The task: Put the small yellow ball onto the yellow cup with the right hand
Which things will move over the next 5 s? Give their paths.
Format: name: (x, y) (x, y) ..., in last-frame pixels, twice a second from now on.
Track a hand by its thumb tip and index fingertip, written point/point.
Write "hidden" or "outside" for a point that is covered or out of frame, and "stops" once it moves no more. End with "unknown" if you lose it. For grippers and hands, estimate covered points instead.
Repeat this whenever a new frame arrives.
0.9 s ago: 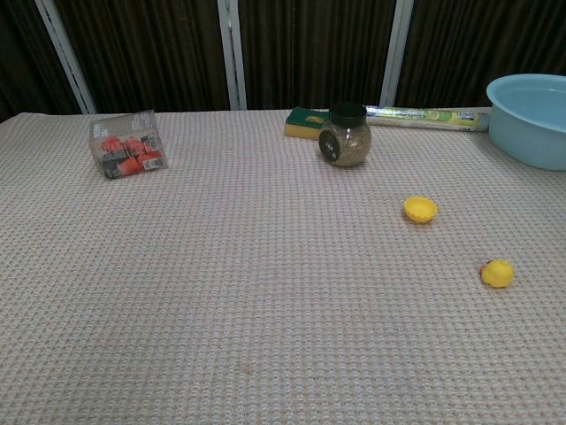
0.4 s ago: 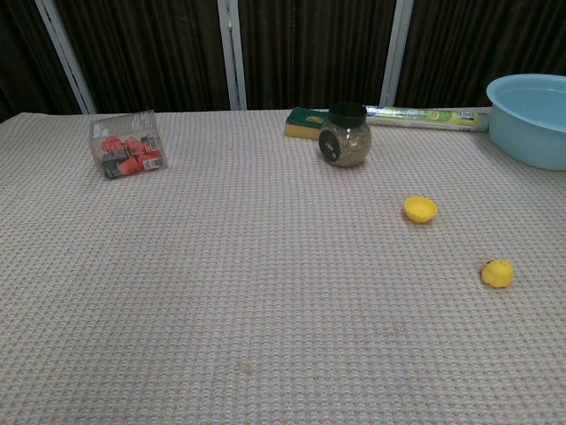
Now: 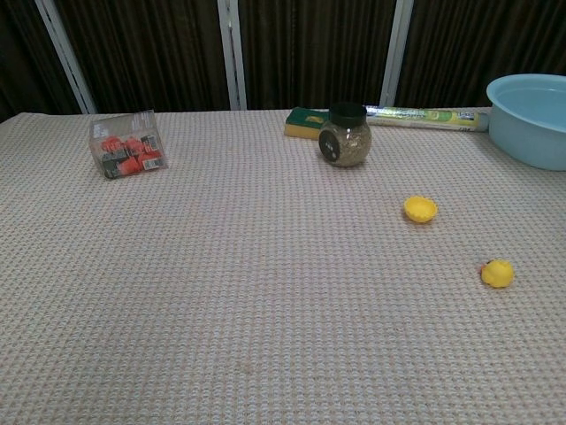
small yellow duck-like ball: (497, 274) (497, 274) (497, 274) (497, 274) (497, 274) (497, 274) (498, 274) (496, 272) (479, 247) (436, 209) (415, 207)
right robot hand: outside outside (557, 305)/(515, 208) (526, 309)/(493, 239) (509, 304)/(482, 245) (502, 300)/(484, 253) (501, 291)/(491, 258) (499, 286)/(491, 256) (482, 261)/(475, 231) (440, 222)/(432, 194) (417, 219)/(411, 193)

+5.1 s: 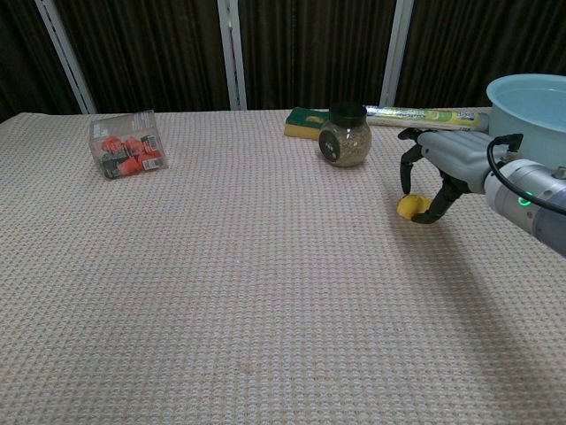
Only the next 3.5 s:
small yellow duck-like ball: (411, 207) (420, 200) (420, 202) stops
right robot hand: (413, 219)/(407, 192) (422, 210)/(416, 185) (422, 212)/(417, 187) (422, 213)/(417, 188) (423, 212)/(413, 185) (432, 219)/(414, 179) (507, 221)/(464, 139) outside

